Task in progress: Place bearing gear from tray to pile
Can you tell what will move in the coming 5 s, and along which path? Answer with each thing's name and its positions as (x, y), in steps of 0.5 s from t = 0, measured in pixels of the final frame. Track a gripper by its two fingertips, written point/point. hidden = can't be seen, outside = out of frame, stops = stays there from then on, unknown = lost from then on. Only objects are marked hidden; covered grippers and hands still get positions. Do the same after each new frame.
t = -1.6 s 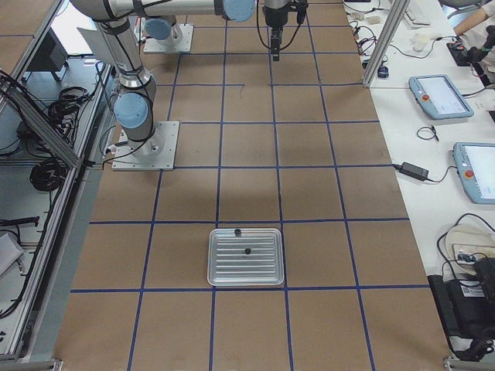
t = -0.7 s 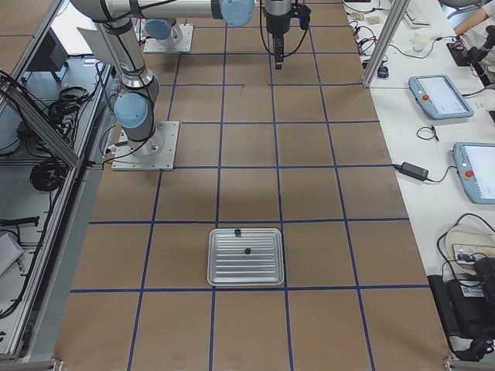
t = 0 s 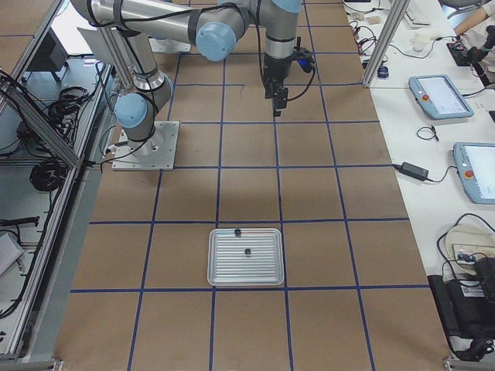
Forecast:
robot's right gripper: (269, 100)/(276, 117) (254, 162)/(268, 182) (240, 219)/(260, 235) (231, 232)/(250, 245) (229, 229)/(249, 238) (229, 229)/(250, 233) (231, 230)/(249, 233) (233, 230)/(249, 233) (234, 230)/(248, 232) (236, 230)/(243, 231) (237, 229)/(243, 230)

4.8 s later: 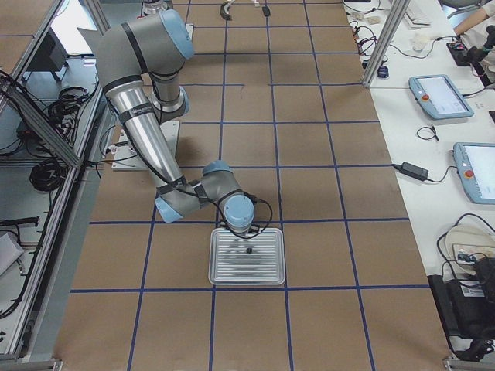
small black bearing gear: hidden hidden (247, 153) (254, 133) (267, 96) (276, 72) (277, 77) (278, 81) hidden hidden hidden
robot's left gripper: outside outside outside outside outside outside outside outside outside/(273, 9) (282, 24)/(282, 35) (287, 50)/(286, 62)
robot's right gripper: (237, 230)/(243, 231) (239, 223)/(245, 224) (241, 178)/(247, 181) (249, 120)/(254, 123) (265, 81)/(268, 85) (277, 65)/(278, 69) (276, 65)/(276, 69) (275, 63)/(276, 70) (272, 67)/(276, 74) (266, 90)/(274, 98) (258, 142)/(269, 151)

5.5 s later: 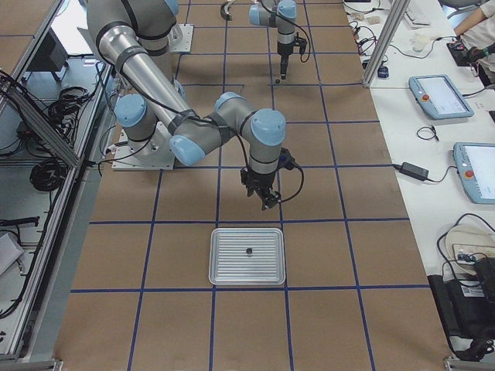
small black bearing gear: (278, 81) (278, 81) (277, 82) (276, 83) (279, 75) (283, 68) (285, 62) hidden hidden hidden hidden
small black bearing gear: (249, 250) (249, 250) hidden hidden hidden hidden hidden hidden (258, 202) (261, 151) (265, 115)
robot's left gripper: (285, 66)/(284, 76) (282, 69)/(280, 80) (279, 71)/(278, 81) (277, 73)/(276, 83) (277, 78)/(275, 84) (279, 77)/(278, 79) (288, 47)/(288, 50) (280, 11)/(280, 13) outside outside (250, 2)/(249, 4)
robot's right gripper: (252, 195)/(264, 207) (244, 235)/(258, 249) (242, 244)/(255, 257) (243, 244)/(255, 256) (244, 245)/(256, 255) (245, 246)/(255, 255) (248, 249)/(252, 253) (248, 247)/(253, 252) (254, 211)/(259, 216) (258, 144)/(262, 149) (263, 94)/(265, 99)

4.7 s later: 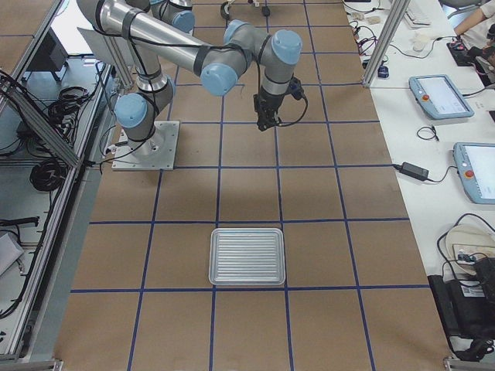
small black bearing gear: (262, 128) (266, 108) (270, 87) (271, 73) (268, 75) stops
robot's left gripper: outside/(250, 1) (250, 3)/(249, 4) outside/(249, 3) outside outside (281, 8)/(279, 16) (281, 27)/(279, 36) (277, 45)/(274, 55) (275, 59)/(272, 69) (273, 65)/(270, 75) (272, 68)/(269, 76)
robot's right gripper: (260, 126)/(263, 130) (266, 84)/(268, 88) (273, 69)/(273, 73) (273, 68)/(273, 72) (273, 63)/(272, 74) (274, 57)/(274, 70) (272, 50)/(270, 66) (265, 51)/(264, 66) (274, 50)/(274, 65) (277, 48)/(276, 63) (270, 48)/(269, 63)

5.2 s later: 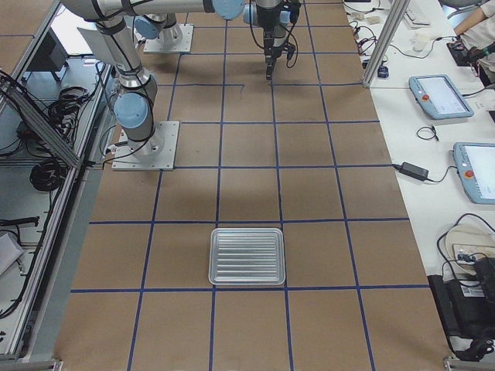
small black bearing gear: (268, 77) (269, 76) (277, 61) hidden hidden hidden hidden hidden hidden hidden hidden
robot's left gripper: (271, 69)/(269, 77) (271, 72)/(270, 76) (278, 61)/(277, 63) (284, 26)/(283, 28) (268, 3)/(267, 5) (256, 2)/(256, 4) (252, 4)/(252, 6) (251, 5)/(251, 6) (253, 2)/(252, 7) outside/(254, 4) outside

